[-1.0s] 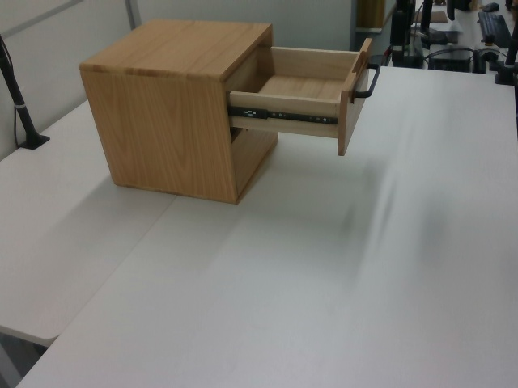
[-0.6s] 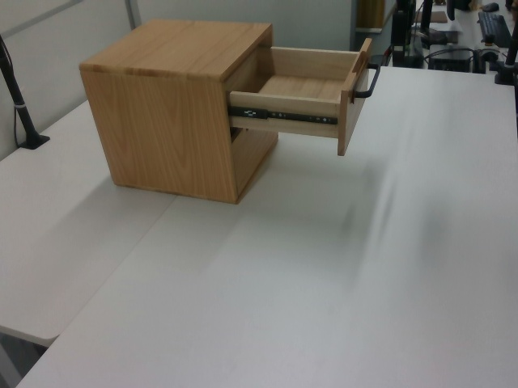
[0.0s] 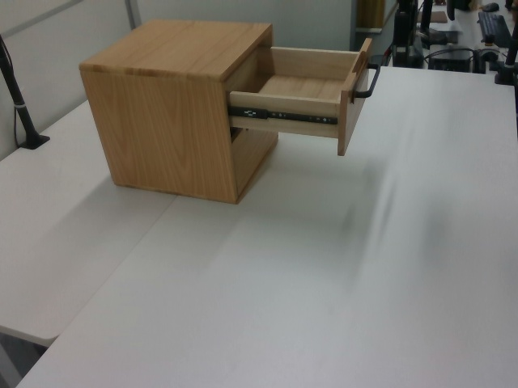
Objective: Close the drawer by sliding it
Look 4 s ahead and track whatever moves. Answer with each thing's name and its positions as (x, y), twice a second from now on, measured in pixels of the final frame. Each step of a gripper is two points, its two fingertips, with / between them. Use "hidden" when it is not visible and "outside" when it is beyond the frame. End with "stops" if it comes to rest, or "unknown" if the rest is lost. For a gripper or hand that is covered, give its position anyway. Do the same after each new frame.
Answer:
wooden drawer with black handle: (303, 94) (303, 94) (303, 94) (303, 94) (285, 92) (246, 88) (207, 85) (201, 84) (201, 84)
gripper: (408, 46)/(402, 63) (408, 46)/(397, 62) (394, 47)/(369, 56) (389, 72)/(387, 77) (373, 94)/(373, 95) (315, 94)/(314, 95) (271, 100)/(269, 101) (262, 94)/(260, 95) (323, 79)/(312, 88)

